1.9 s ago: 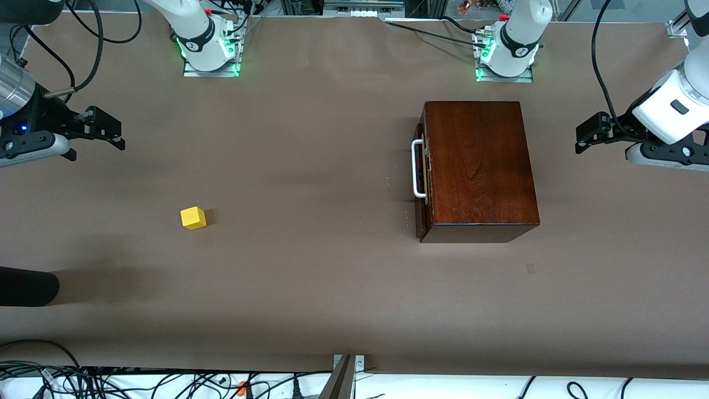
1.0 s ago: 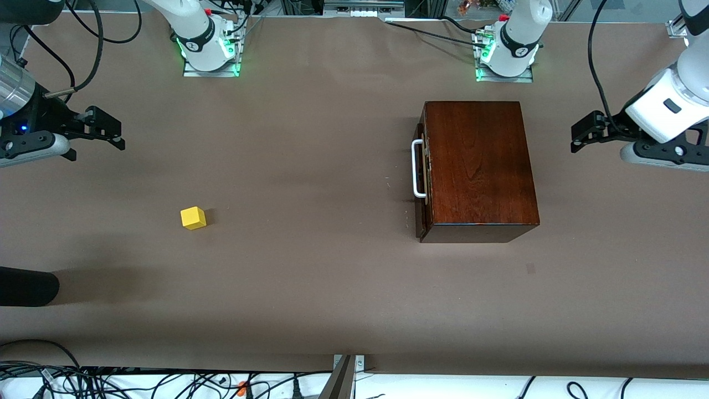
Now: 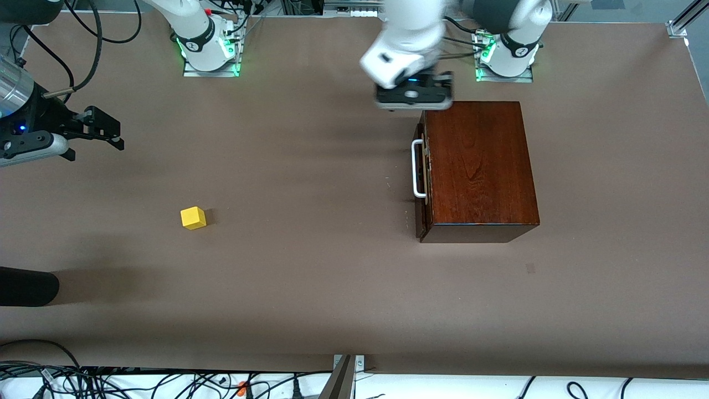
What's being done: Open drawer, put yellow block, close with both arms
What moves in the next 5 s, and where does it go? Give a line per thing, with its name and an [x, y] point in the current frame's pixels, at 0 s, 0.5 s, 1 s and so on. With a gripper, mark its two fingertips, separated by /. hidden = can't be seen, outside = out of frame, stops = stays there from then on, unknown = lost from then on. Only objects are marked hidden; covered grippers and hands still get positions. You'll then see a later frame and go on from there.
wooden drawer with white handle: [472, 171] [472, 171] [472, 171] [472, 171] [472, 171] [472, 171] [463, 171] [451, 171] [437, 171] [423, 171] [417, 171]
robot's left gripper: [394, 108]/[434, 108] [372, 133]/[407, 133] [377, 158]/[408, 158] [385, 168]/[416, 166] [389, 171]/[420, 167] [388, 174]/[417, 170] [384, 176]/[414, 172] [366, 177]/[395, 171] [349, 176]/[378, 172] [336, 175]/[365, 171] [329, 177]/[359, 173]

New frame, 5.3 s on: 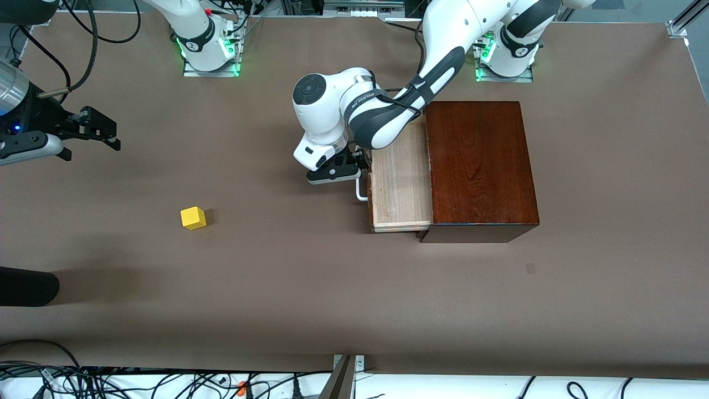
yellow block: [193, 218] [193, 218] [193, 218] [193, 218] [193, 218] [193, 218] [193, 218] [195, 218] [200, 220] [229, 219] [282, 207]
robot's left gripper: [328, 177]/[358, 173] [316, 169]/[350, 165] [366, 148]/[406, 144] [482, 161]/[525, 156] [548, 160]/[592, 160] [577, 150]/[620, 152] [581, 145]/[625, 146] [587, 145]/[632, 146] [587, 145]/[634, 146] [589, 149]/[636, 150] [589, 152]/[636, 152]
robot's right gripper: [72, 156]/[117, 147] [72, 156]/[117, 147] [75, 156]/[120, 147] [92, 177]/[132, 171] [136, 201]/[170, 195] [168, 214]/[199, 208] [177, 214]/[206, 207] [184, 216]/[204, 211] [186, 219]/[203, 214] [210, 218]/[227, 210] [296, 200]/[311, 185]

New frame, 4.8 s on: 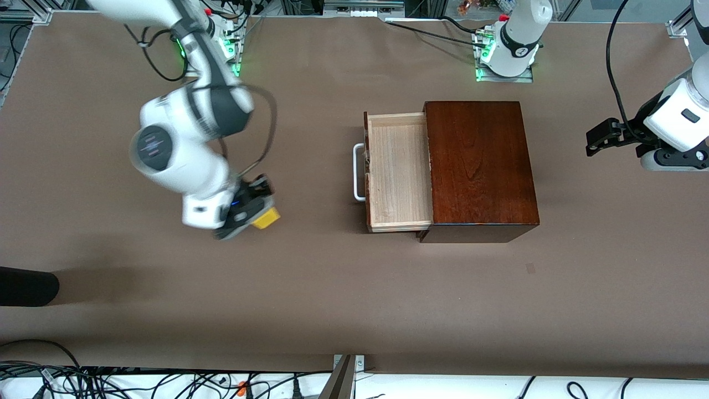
yellow block: [264, 216] [304, 197] [345, 177] [385, 158] [385, 164] [384, 170] stops
robot's left gripper: [589, 151]/[636, 152] [588, 152]/[635, 153] [588, 152]/[634, 153] [586, 153]/[632, 154] [585, 155]/[630, 156] [585, 155]/[631, 156] [583, 154]/[630, 156] [581, 154]/[627, 156] [560, 150]/[607, 155] [503, 142]/[547, 153] [423, 113]/[459, 132]
robot's right gripper: [249, 215]/[265, 203] [340, 181]/[352, 164] [379, 162]/[384, 145] [379, 166]/[380, 150] [378, 175]/[377, 159] [376, 181]/[376, 156] [368, 171]/[370, 140] [257, 171]/[277, 136] [175, 177]/[210, 144] [82, 156]/[133, 125] [22, 140]/[73, 111]

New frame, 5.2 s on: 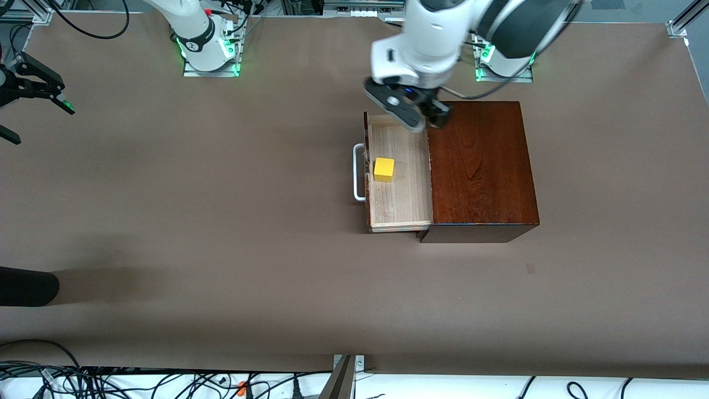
yellow block: [383, 170] [383, 170] [383, 170] [383, 170] [384, 169] [387, 169] [396, 168] [416, 167] hidden hidden hidden
wooden drawer with white handle: [412, 172] [412, 172] [412, 172] [412, 172] [413, 172] [415, 171] [423, 170] [445, 170] [468, 171] stops
robot's left gripper: [397, 99]/[426, 124] [371, 93]/[379, 126] [356, 109]/[351, 139] [350, 131]/[346, 159] [361, 151]/[358, 180] [363, 154]/[361, 182] [375, 149]/[374, 178] [398, 150]/[400, 181] [418, 151]/[422, 182] [415, 152]/[420, 183] [367, 148]/[387, 171]
robot's right gripper: [22, 139]/[72, 112] [58, 132]/[103, 118] [67, 126]/[114, 119] [49, 127]/[97, 120] [36, 122]/[84, 115] [61, 128]/[108, 119] stops

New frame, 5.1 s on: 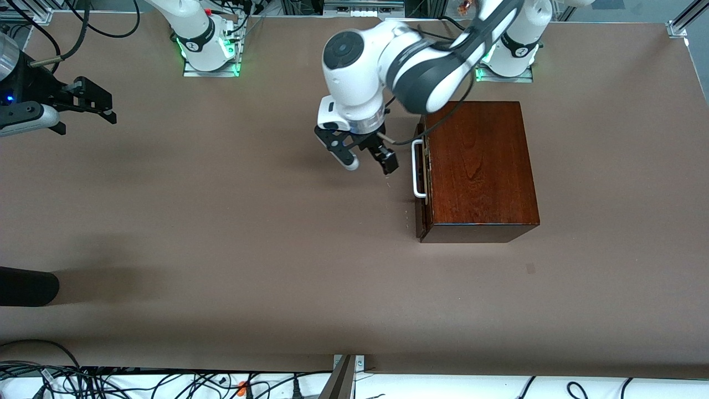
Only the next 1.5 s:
robot's left gripper: [365, 148]/[388, 171] [421, 149]/[463, 161] [514, 161]/[558, 161] [576, 149]/[621, 147]

